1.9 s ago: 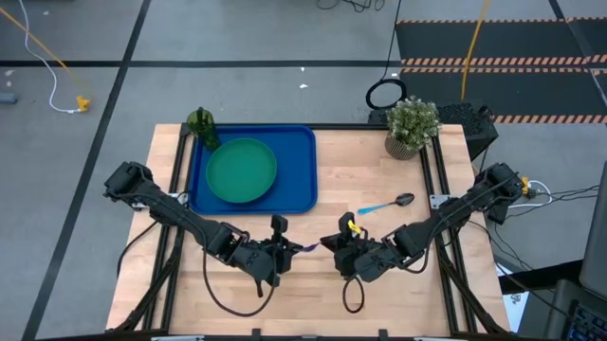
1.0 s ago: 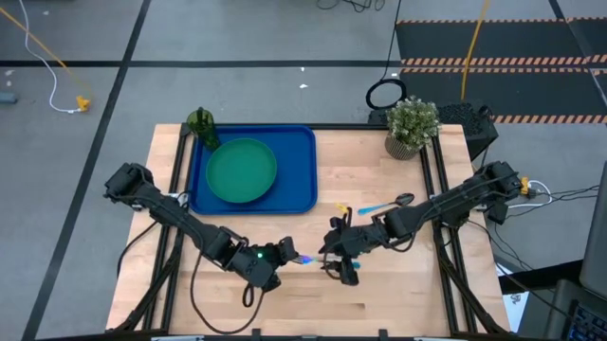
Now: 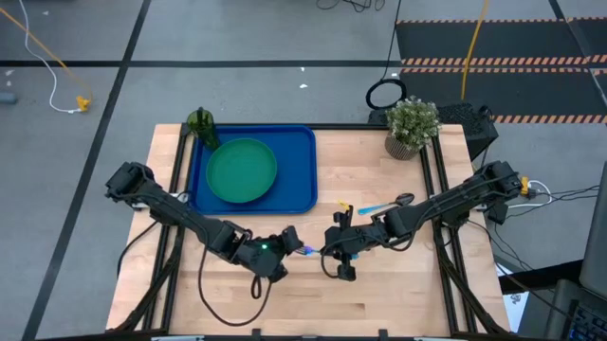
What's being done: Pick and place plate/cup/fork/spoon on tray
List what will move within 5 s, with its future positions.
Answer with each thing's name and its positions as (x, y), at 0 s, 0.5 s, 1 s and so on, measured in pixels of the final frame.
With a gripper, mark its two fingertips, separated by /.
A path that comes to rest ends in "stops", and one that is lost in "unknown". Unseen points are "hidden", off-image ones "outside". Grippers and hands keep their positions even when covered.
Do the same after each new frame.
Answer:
iridescent fork with blue handle: (327, 253) (325, 246) (316, 228) (306, 198) (287, 178) (283, 170) (285, 169) (286, 170) stops
robot's left gripper: (304, 242)/(301, 244) (291, 213)/(290, 224) (264, 197)/(274, 208) (243, 178)/(252, 188) (243, 180)/(251, 190) stops
robot's right gripper: (321, 253)/(321, 252) (322, 245)/(322, 244) (311, 234)/(311, 234) (303, 194)/(303, 194) (283, 175)/(283, 175) (282, 162)/(282, 162) (284, 164)/(284, 164) (286, 167)/(286, 167) stops

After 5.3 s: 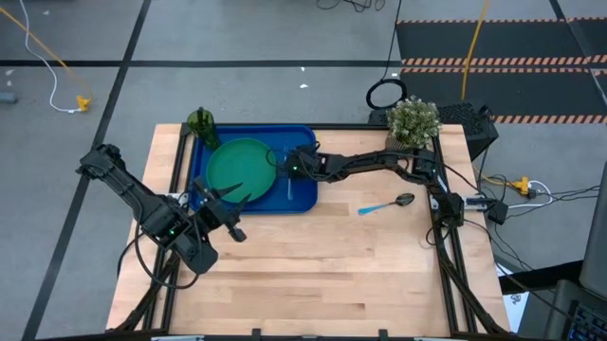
robot's right gripper: (287, 168)/(288, 168) (289, 181)/(290, 180) (291, 190)/(291, 190) stops

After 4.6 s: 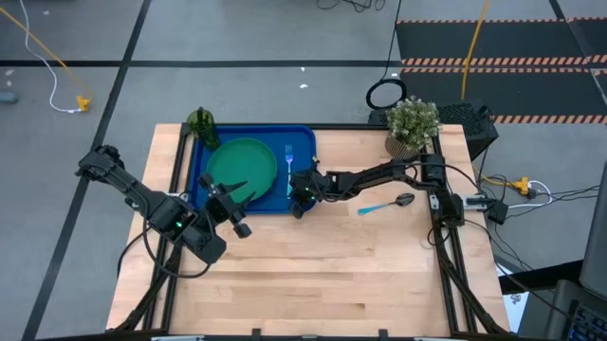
spoon with blue handle: (387, 205) (387, 205) (387, 205) (387, 205) (387, 205) (387, 205) (387, 205) (387, 205) (379, 204) (365, 205) (356, 201)
robot's left gripper: (249, 181)/(256, 191) (249, 181)/(256, 191) (250, 184)/(256, 194) (251, 186)/(257, 197) (251, 184)/(258, 194) (252, 187)/(258, 197) (253, 191)/(259, 200) (261, 191)/(267, 201) (263, 186)/(270, 195) (268, 182)/(275, 191) (284, 190)/(290, 199)
robot's right gripper: (289, 194)/(289, 194) (288, 190)/(288, 190) (313, 193)/(313, 193) (350, 202)/(350, 202) (383, 203)/(383, 201) (388, 207)/(386, 199) (391, 205)/(389, 197) (390, 203)/(390, 202) (381, 204)/(381, 204) (368, 204)/(368, 204) (347, 200)/(347, 200)

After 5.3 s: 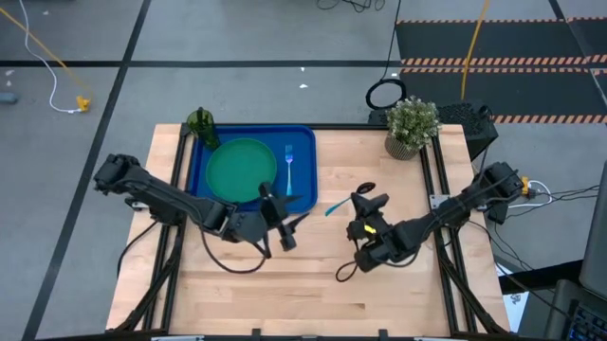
spoon with blue handle: (351, 198) (355, 194) (354, 190) (352, 189) (351, 189) (351, 192) (350, 197) (347, 198) (340, 194) (321, 183) (309, 187)
robot's left gripper: (301, 197)/(308, 212) (319, 200)/(327, 222) (319, 202)/(327, 219) (320, 197)/(329, 211) (322, 195)/(331, 209) (326, 200)/(330, 205) (328, 201)/(328, 202) (329, 207)/(330, 207) (322, 201)/(322, 201) (301, 194)/(301, 195) (287, 199)/(287, 200)
robot's right gripper: (352, 193)/(352, 193) (357, 189)/(357, 189) (356, 184)/(356, 184) (354, 184)/(354, 184) (354, 184)/(354, 184) (353, 184)/(353, 184) (354, 184)/(354, 184) (351, 186)/(353, 183) (344, 192)/(350, 186) (323, 219)/(330, 207) (307, 224)/(311, 211)

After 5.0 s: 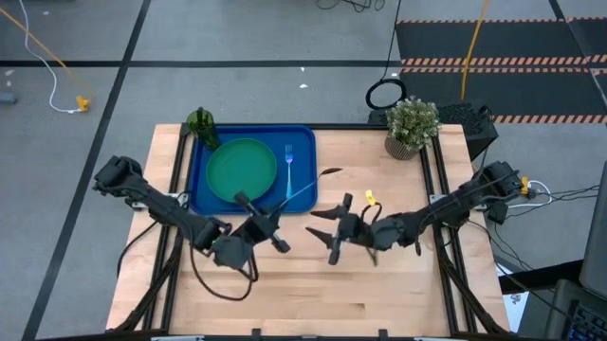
spoon with blue handle: (309, 187) (310, 194) (310, 196) (314, 188) (321, 179) (325, 171) (326, 170) (327, 171) (330, 164) (325, 160) (318, 159)
robot's left gripper: (287, 199)/(287, 200) (282, 211)/(282, 211) (279, 210)/(279, 210) (284, 196)/(284, 196) (288, 194)/(288, 194) (293, 181)/(293, 181) (293, 182)/(293, 182) (294, 182)/(295, 182) (289, 169)/(293, 176) (278, 173)/(285, 183) (283, 182)/(286, 191)
robot's right gripper: (307, 224)/(311, 211) (310, 211)/(309, 200) (302, 203)/(299, 193) (309, 188)/(306, 177) (326, 178)/(323, 166) (328, 171)/(325, 159) (330, 164)/(328, 158) (331, 161)/(330, 160) (332, 159)/(332, 158) (320, 158)/(320, 158) (316, 155)/(316, 155)

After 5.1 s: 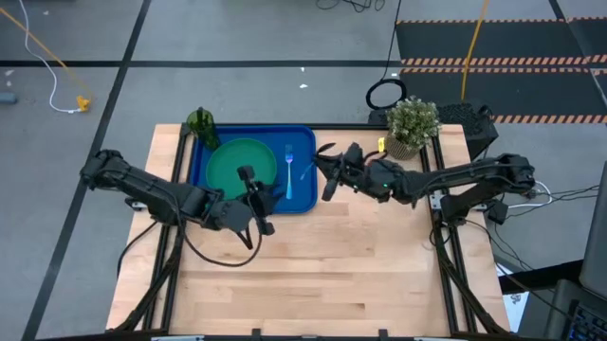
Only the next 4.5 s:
spoon with blue handle: (317, 159) (308, 163) (305, 164) (303, 164) (300, 165) (303, 168) stops
robot's left gripper: (282, 184)/(285, 191) (286, 188)/(287, 192) (268, 179)/(270, 181) (265, 181)/(266, 184) (260, 194)/(261, 197) stops
robot's right gripper: (314, 155)/(314, 155) (305, 157)/(305, 157) (296, 157)/(296, 157) (290, 155)/(290, 154) (296, 160)/(296, 160) (300, 162)/(300, 162) stops

